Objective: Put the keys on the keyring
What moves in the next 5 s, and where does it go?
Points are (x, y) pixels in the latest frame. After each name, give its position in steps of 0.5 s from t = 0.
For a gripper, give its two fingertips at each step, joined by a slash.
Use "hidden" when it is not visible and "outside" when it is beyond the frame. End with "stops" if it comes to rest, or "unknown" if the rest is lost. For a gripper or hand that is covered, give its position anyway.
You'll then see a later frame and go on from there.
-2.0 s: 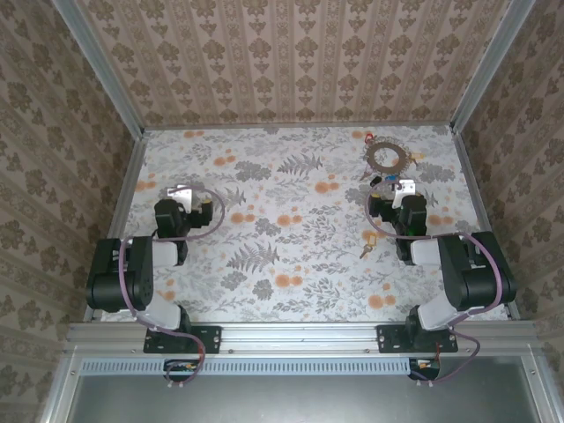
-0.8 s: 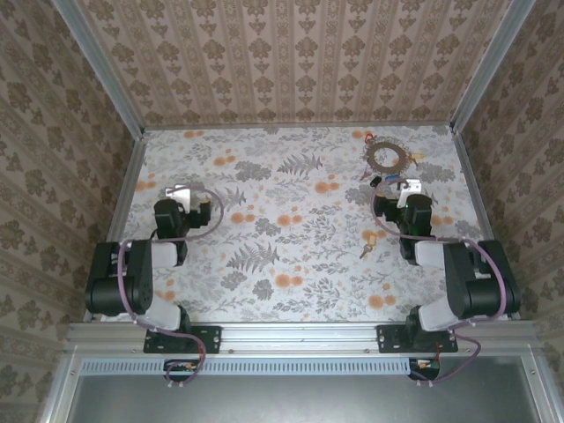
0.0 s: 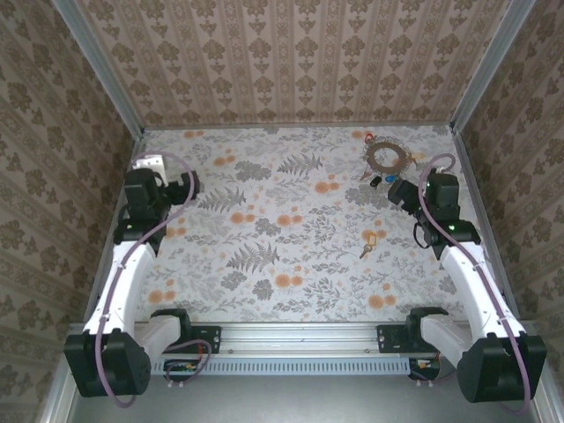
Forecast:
metal keyring disc with tagged keys: (386, 158) (386, 158) (386, 158) (386, 158) (386, 158) (372, 174) (338, 194) (293, 208) (279, 211) stops
robot's left gripper: (155, 180)/(189, 174) (174, 186)/(206, 186) (180, 189)/(212, 191) (181, 188)/(213, 191) (182, 190)/(214, 193) (183, 191)/(215, 194) (186, 192)/(219, 196) (187, 192)/(220, 197) (199, 191)/(230, 200) (215, 192)/(243, 206) (224, 194)/(249, 210)
robot's right gripper: (398, 187)/(425, 202) (381, 202)/(396, 211) (388, 212)/(405, 223) (401, 158)/(421, 171) (398, 168)/(419, 178) (383, 180)/(400, 187) (335, 211)/(354, 213) (279, 232)/(298, 230) (277, 225)/(296, 220) (302, 212)/(313, 211) (305, 202)/(312, 206)

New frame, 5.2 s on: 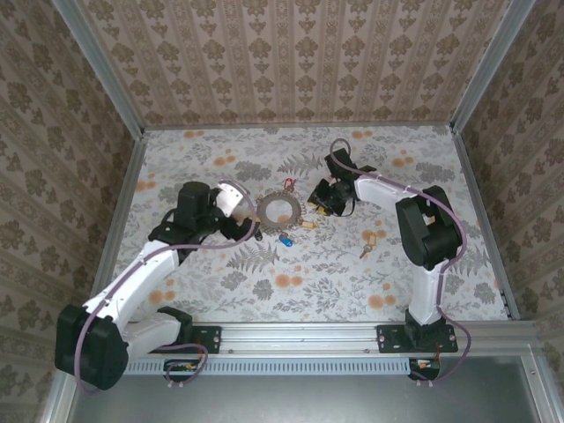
metal keyring disc with tagged keys: (279, 211) (279, 211) (279, 211) (279, 211) (279, 210) (278, 209) (277, 208) (283, 204) (286, 214) (287, 220) (284, 223)
robot's left gripper: (234, 198)/(257, 219) (240, 202)/(261, 225) (242, 202)/(262, 227) (242, 203)/(262, 227) (243, 204)/(263, 229) (244, 205)/(264, 230) (245, 207)/(265, 231) (256, 203)/(268, 230) (268, 205)/(274, 219) (273, 205)/(279, 217) (277, 207)/(280, 214)
robot's right gripper: (311, 204)/(317, 209) (305, 212)/(307, 215) (303, 211)/(307, 217) (304, 214)/(307, 219) (303, 210)/(306, 215) (303, 206)/(304, 209) (302, 206)/(303, 206) (295, 189)/(295, 190) (289, 198)/(289, 199) (288, 206)/(289, 206) (284, 209)/(284, 209)

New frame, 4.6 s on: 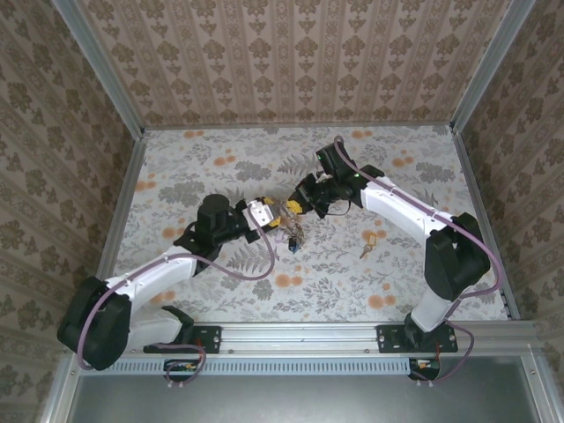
metal keyring disc with tagged keys: (287, 221) (284, 223) (282, 219) (283, 220) (284, 224) (285, 232) (285, 241) (285, 247) (285, 250) (285, 254) (287, 263)
robot's left gripper: (274, 205)/(279, 217) (277, 207)/(279, 213) (276, 203)/(279, 209) (277, 203)/(280, 208) (280, 205)/(280, 205) (281, 205)/(281, 205) (276, 213)/(276, 213) (278, 231)/(278, 232) (280, 239)/(280, 239) stops
robot's right gripper: (288, 207)/(288, 207) (284, 209)/(284, 209) (283, 206)/(283, 207) (284, 206)/(284, 207) (286, 205)/(286, 206) (295, 196)/(301, 207) (307, 199)/(315, 190) (296, 231)/(294, 216) (289, 244)/(285, 231) (288, 238)/(288, 237) (287, 226)/(287, 217)

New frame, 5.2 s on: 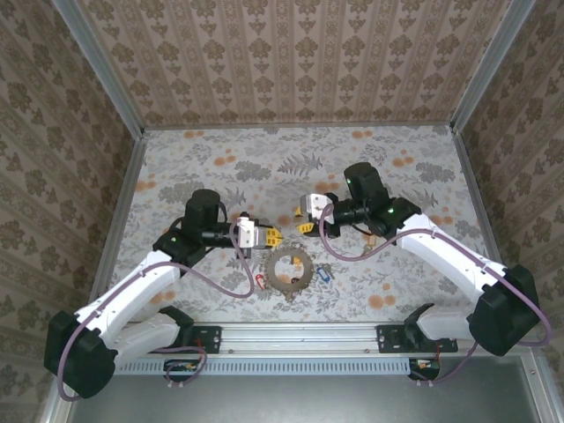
metal keyring disc with tagged keys: (289, 269) (289, 269) (289, 269) (289, 269) (289, 269) (289, 269) (290, 269) (289, 268) (284, 252) (277, 232) (293, 246)
robot's left gripper: (281, 239)/(281, 239) (235, 205)/(248, 213) (193, 224)/(214, 219) (194, 231)/(214, 226) (195, 228)/(214, 224) (195, 226)/(214, 223) (195, 226)/(214, 223) (199, 226)/(217, 223) (228, 218)/(243, 231) (245, 208)/(254, 226) (270, 222)/(273, 238)
robot's right gripper: (296, 228)/(296, 216) (293, 231)/(295, 216) (287, 225)/(299, 226) (280, 241)/(287, 246) (285, 245)/(291, 248) (285, 242)/(291, 245) (287, 245)/(290, 246) (286, 244)/(287, 244) (287, 222)/(288, 222) (285, 214)/(285, 214) (287, 228)/(287, 228)

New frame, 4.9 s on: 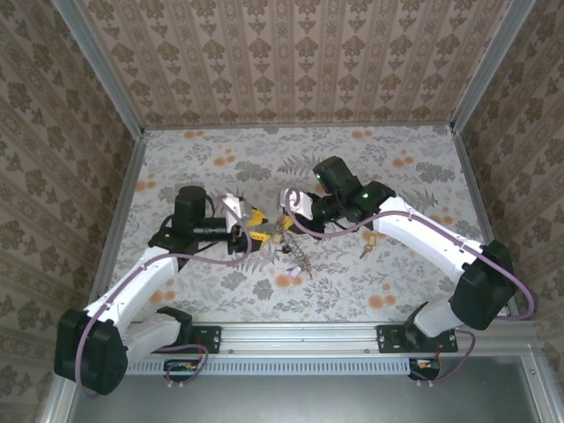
robot's left gripper: (266, 221)/(269, 237) (275, 224)/(277, 233) (278, 220)/(282, 235) (283, 226)/(284, 233) (283, 231)/(283, 231) (282, 235)/(282, 235) (281, 235)/(281, 235) (282, 235)/(282, 235) (282, 235)/(282, 235) (279, 232)/(280, 241) (277, 232)/(280, 247)
robot's right gripper: (285, 226)/(285, 225) (287, 227)/(287, 227) (284, 227)/(284, 226) (283, 229)/(283, 228) (284, 230)/(284, 229) (290, 229)/(290, 219) (298, 245)/(298, 231) (289, 238)/(290, 228) (290, 238)/(290, 234) (291, 238)/(291, 237) (300, 238)/(300, 237)

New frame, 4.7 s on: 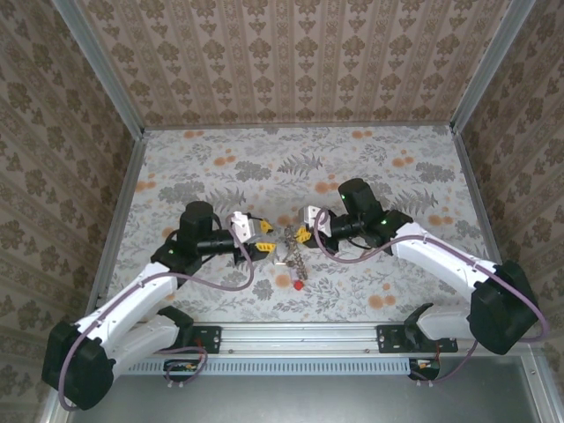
metal keyring disc with tagged keys: (295, 252) (300, 251) (302, 251) (301, 251) (300, 248) (297, 246) (290, 244) (287, 241) (291, 241) (288, 245) (289, 246)
robot's left gripper: (272, 231)/(275, 246) (289, 234)/(290, 246) (294, 237)/(294, 237) (290, 232)/(291, 241) (292, 238)/(292, 244) (292, 241)/(292, 250) (277, 242)/(278, 256) (274, 229)/(276, 239) (283, 225)/(285, 233) (284, 224)/(286, 233) (284, 228)/(284, 230)
robot's right gripper: (297, 239)/(297, 239) (302, 238)/(302, 238) (302, 242)/(302, 241) (302, 239)/(302, 239) (299, 237)/(299, 236) (293, 231)/(293, 230) (289, 227)/(289, 226) (291, 226)/(291, 226) (291, 228)/(291, 227) stops

